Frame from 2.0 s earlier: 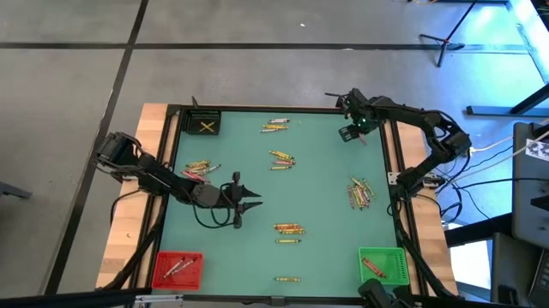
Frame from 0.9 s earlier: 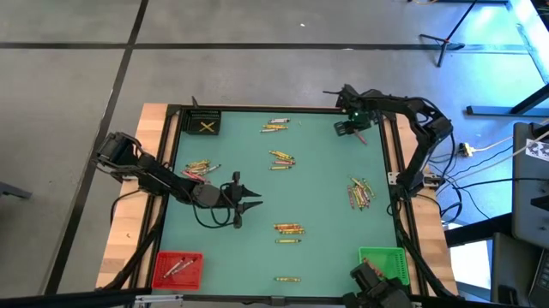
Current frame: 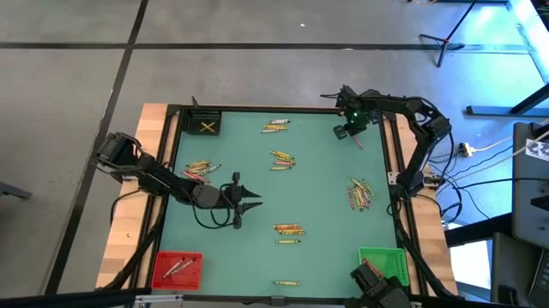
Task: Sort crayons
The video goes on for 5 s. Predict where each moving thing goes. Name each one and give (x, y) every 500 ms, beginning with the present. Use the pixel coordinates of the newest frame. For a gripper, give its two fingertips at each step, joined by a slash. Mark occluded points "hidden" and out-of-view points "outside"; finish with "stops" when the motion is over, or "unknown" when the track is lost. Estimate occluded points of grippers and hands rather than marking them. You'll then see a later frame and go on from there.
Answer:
red crayon: (358, 141) (355, 140) (357, 157) (364, 194) hidden hidden hidden hidden (380, 254) stops
robot's right gripper: (354, 136)/(354, 136) (349, 135)/(350, 135) (348, 147)/(349, 146) (351, 183)/(352, 183) (359, 227)/(359, 226) (373, 258)/(373, 258) (374, 264)/(377, 257) (355, 238)/(360, 229) (353, 197)/(358, 189) (358, 184)/(364, 176) (352, 185)/(357, 177)

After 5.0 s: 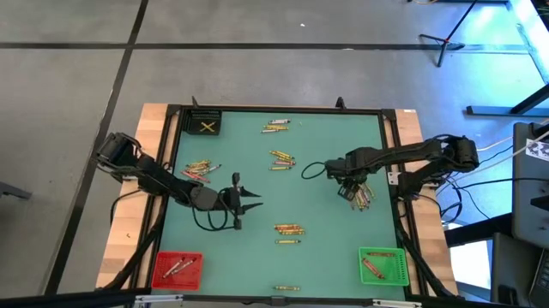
robot's left gripper: (263, 197)/(263, 203) (263, 198)/(263, 204) (263, 198)/(263, 204) (263, 191)/(264, 200) (264, 190)/(265, 200) (270, 191)/(271, 200) (282, 197)/(283, 207) (281, 201)/(281, 206) (280, 203)/(280, 203) (256, 178)/(256, 179) (227, 135)/(227, 136)
robot's right gripper: (352, 185)/(357, 177) (349, 182)/(354, 177) (351, 178)/(351, 178) (330, 173)/(331, 172) (299, 190)/(299, 189) (284, 194)/(284, 194) (273, 202)/(273, 201) (272, 202)/(272, 201) (272, 203)/(272, 200) (279, 219)/(277, 207) (280, 222)/(278, 210)

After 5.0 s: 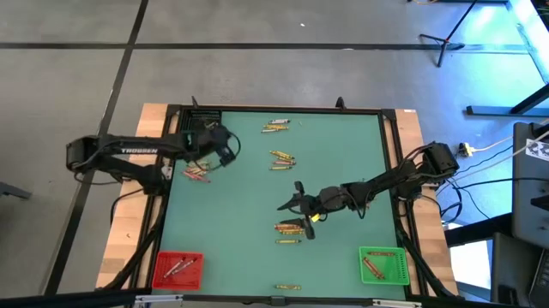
robot's left gripper: (227, 135)/(227, 136) (208, 117)/(208, 118) (201, 114)/(202, 114) (204, 118)/(209, 122) (240, 146)/(242, 151) (249, 190)/(249, 196) (245, 204)/(244, 211) (254, 211)/(253, 217) stops
robot's right gripper: (280, 222)/(278, 210) (280, 221)/(278, 209) (280, 220)/(278, 208) (280, 220)/(278, 208) (280, 220)/(278, 208) (278, 212)/(278, 200) (286, 188)/(289, 177) (329, 167)/(335, 158) (357, 176)/(365, 169) (364, 182)/(372, 177) (363, 185)/(371, 180)

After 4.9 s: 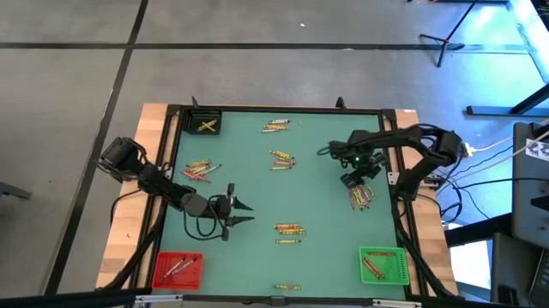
yellow crayon: (369, 189) (369, 189) (370, 189) (368, 185) (364, 179) hidden hidden hidden hidden hidden hidden
robot's left gripper: (255, 211)/(255, 218) (255, 211)/(255, 218) (255, 211)/(255, 218) (255, 211)/(255, 218) (255, 211)/(255, 218) (261, 198)/(261, 205) (275, 199)/(275, 206) (275, 198)/(275, 206) (274, 201)/(274, 202) (240, 161)/(240, 162) (211, 128)/(211, 129)
robot's right gripper: (363, 185)/(372, 179) (363, 184)/(367, 181) (364, 181)/(365, 180) (364, 177)/(364, 176) (349, 173)/(349, 172) (308, 179)/(308, 178) (278, 198)/(278, 197) (272, 199)/(273, 199) (273, 204)/(273, 198) (279, 217)/(277, 202) (278, 221)/(276, 206)

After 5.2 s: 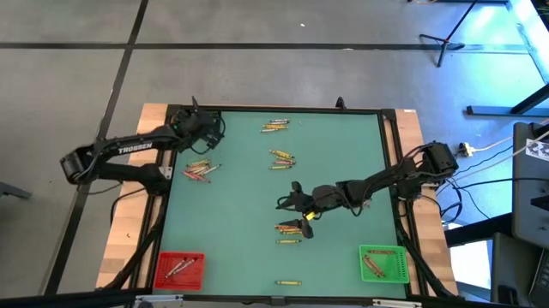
robot's left gripper: (205, 122)/(205, 123) (200, 115)/(202, 117) (230, 134)/(234, 139) (252, 173)/(253, 180) (247, 191)/(247, 198) (250, 199)/(250, 206) stops
robot's right gripper: (279, 223)/(276, 208) (279, 223)/(276, 208) (278, 221)/(276, 207) (282, 218)/(281, 203) (313, 189)/(317, 176) (346, 184)/(355, 176) (343, 202)/(352, 196) (348, 202)/(354, 199) (347, 201)/(350, 199) (348, 198)/(348, 197) (351, 224)/(351, 223)

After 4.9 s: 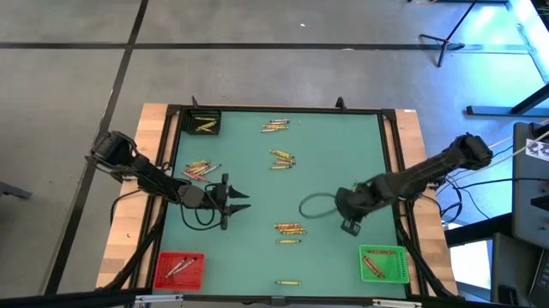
robot's right gripper: (348, 217)/(348, 216) (373, 254)/(373, 253) (390, 266)/(393, 262) (366, 237)/(371, 231) (356, 203)/(361, 199) (350, 200)/(354, 196) (351, 198)/(356, 194) (351, 200)/(355, 196) (351, 199)/(351, 198) (321, 200)/(321, 200) (303, 200)/(303, 200)

